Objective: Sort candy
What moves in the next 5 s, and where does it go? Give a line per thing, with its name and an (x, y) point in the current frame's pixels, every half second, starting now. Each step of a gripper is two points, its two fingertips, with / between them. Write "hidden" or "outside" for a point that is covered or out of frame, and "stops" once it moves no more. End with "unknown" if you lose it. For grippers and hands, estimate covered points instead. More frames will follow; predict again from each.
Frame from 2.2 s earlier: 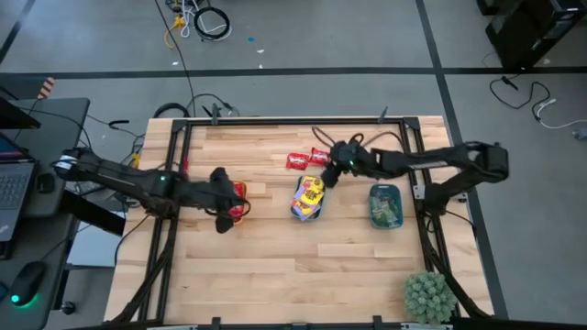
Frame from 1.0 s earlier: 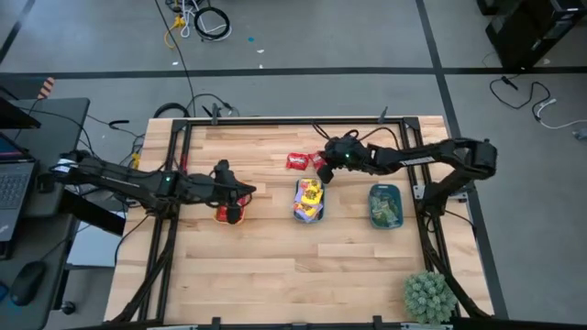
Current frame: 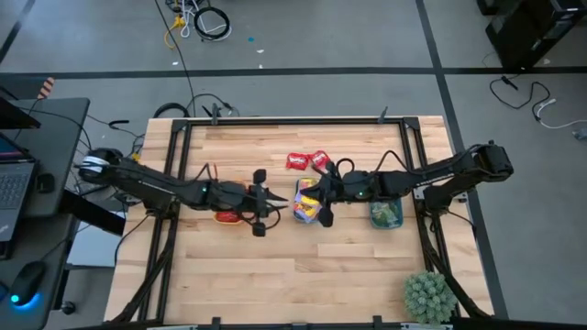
red candy packet: (321, 160) (320, 160) (320, 160) (319, 160) (304, 174) (294, 186) (294, 191) (291, 192) (260, 192) (235, 194) (231, 196)
robot's left gripper: (287, 200)/(287, 205) (286, 192)/(286, 194) (283, 193)/(283, 193) (280, 192)/(280, 192) (280, 185)/(280, 188) (283, 181)/(284, 193) (291, 185)/(291, 198) (292, 197)/(292, 198) (265, 192)/(265, 192) (235, 189)/(235, 189) (235, 190)/(238, 197)
robot's right gripper: (300, 192)/(300, 192) (318, 160)/(320, 156) (317, 159)/(323, 152) (318, 156)/(318, 156) (303, 170)/(303, 170) (295, 183)/(295, 183) (294, 188)/(294, 188) (293, 191)/(294, 190) (300, 179)/(303, 171) stops

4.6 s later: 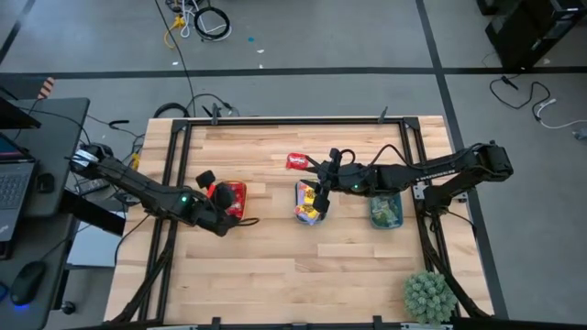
red candy packet: (297, 161) (297, 161) (297, 161) (297, 161) (297, 161) (297, 161) (299, 161) (300, 156) (290, 154) (266, 167) (242, 184)
robot's left gripper: (234, 190)/(234, 191) (237, 193)/(240, 200) (236, 197)/(236, 197) (231, 197)/(231, 197) (256, 187)/(256, 187) (277, 161)/(279, 165) (286, 159)/(290, 167) (291, 161)/(292, 162) (287, 153)/(287, 153) (258, 168)/(258, 168) (232, 193)/(232, 193)
robot's right gripper: (301, 180)/(304, 171) (301, 181)/(305, 170) (301, 182)/(304, 175) (302, 179)/(304, 173) (304, 177)/(308, 167) (310, 175)/(316, 162) (311, 174)/(317, 161) (312, 173)/(317, 162) (312, 173)/(317, 163) (314, 174)/(319, 164) (312, 179)/(317, 168)

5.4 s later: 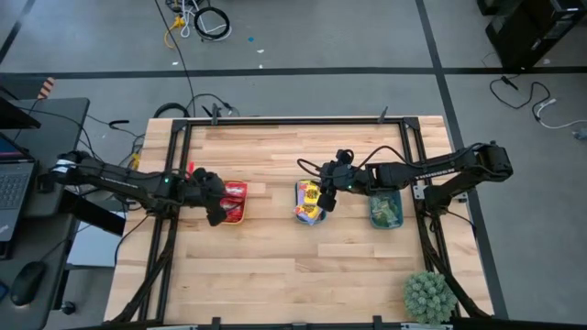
red candy packet: (233, 195) (233, 196) (232, 197) (234, 197) (243, 196) (248, 196) (250, 197) (255, 197) stops
red candy packet: (234, 191) (232, 190) (231, 190) (233, 190) (242, 190) (247, 190) (250, 190) (254, 191) stops
orange tub of red candy: (230, 203) (230, 203) (230, 203) (233, 202) (242, 202) (247, 201) (250, 201) (255, 201) stops
tub of yellow and purple candy: (310, 202) (310, 202) (310, 202) (310, 202) (310, 202) (309, 202) (307, 202) (301, 203) (295, 204) (293, 203) (287, 201)
robot's left gripper: (225, 196)/(225, 196) (223, 194)/(225, 200) (217, 204)/(217, 205) (212, 202)/(212, 202) (226, 200)/(226, 200) (236, 197)/(236, 197) (234, 200)/(234, 200) (238, 204)/(238, 204) (244, 206)/(244, 206) (241, 211)/(241, 211) (239, 228)/(239, 228)
robot's right gripper: (312, 182)/(316, 171) (312, 182)/(316, 171) (327, 185)/(328, 184) (331, 195)/(331, 194) (328, 192)/(328, 192) (327, 190)/(327, 190) (324, 203)/(324, 203) (315, 201)/(315, 201) (309, 201)/(309, 201) (318, 217)/(318, 217) (301, 218)/(301, 218)

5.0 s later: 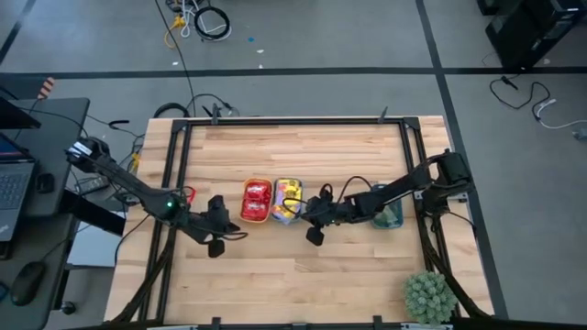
teal tub of green candy: (385, 206) (385, 206) (385, 206) (381, 207) (366, 201) (351, 192) (351, 192) (335, 195) (324, 198) stops
robot's left gripper: (239, 228)/(239, 228) (244, 227)/(244, 227) (246, 223)/(246, 223) (236, 215)/(236, 215) (235, 215)/(235, 215) (234, 212)/(234, 212) (234, 214)/(234, 214) (234, 217)/(234, 217) (241, 218)/(241, 218) (250, 222)/(250, 222) (256, 213)/(256, 213)
robot's right gripper: (301, 218)/(301, 218) (316, 214)/(316, 214) (371, 201)/(371, 201) (369, 205)/(369, 205) (347, 196)/(347, 196) (336, 178)/(336, 178) (371, 181)/(371, 181) (352, 194)/(352, 194) (340, 200)/(340, 200) stops

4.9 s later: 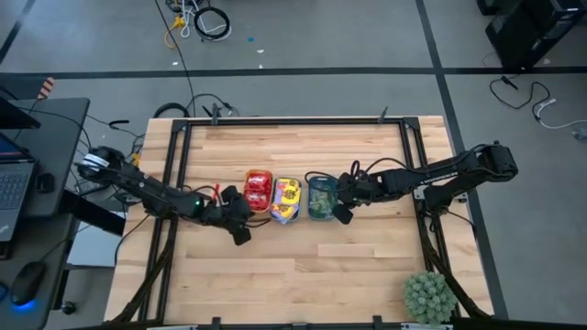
teal tub of green candy: (323, 198) (323, 198) (323, 198) (321, 198) (319, 198) (317, 198) (318, 196) (317, 193) (313, 190) stops
robot's left gripper: (255, 214)/(255, 214) (270, 228)/(270, 228) (291, 228)/(291, 228) (295, 215)/(295, 215) (298, 212)/(298, 212) (299, 220)/(299, 220) (295, 222)/(295, 222) (293, 220)/(293, 220) (284, 215)/(284, 215) (267, 203)/(267, 203) (252, 199)/(252, 199)
robot's right gripper: (337, 198)/(337, 198) (335, 197)/(335, 197) (333, 198)/(333, 198) (343, 192)/(343, 192) (334, 192)/(334, 192) (331, 212)/(331, 212) (329, 221)/(329, 221) (331, 206)/(331, 206) (328, 200)/(328, 200) (330, 202)/(330, 202) (344, 197)/(344, 197)

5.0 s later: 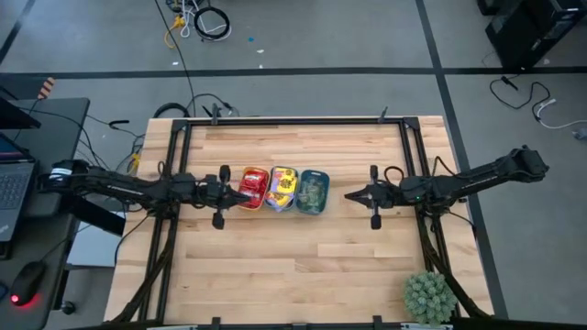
robot's left gripper: (252, 199)/(252, 199) (243, 198)/(243, 198) (239, 200)/(239, 200) (236, 196)/(236, 196) (227, 190)/(227, 190) (229, 184)/(229, 184) (230, 185)/(230, 186) (229, 176)/(230, 177) stops
robot's right gripper: (344, 197)/(344, 197) (354, 195)/(354, 195) (361, 196)/(361, 196) (367, 195)/(367, 195) (367, 192)/(367, 192) (365, 183)/(365, 183) (365, 192)/(365, 192) (363, 176)/(363, 176) stops

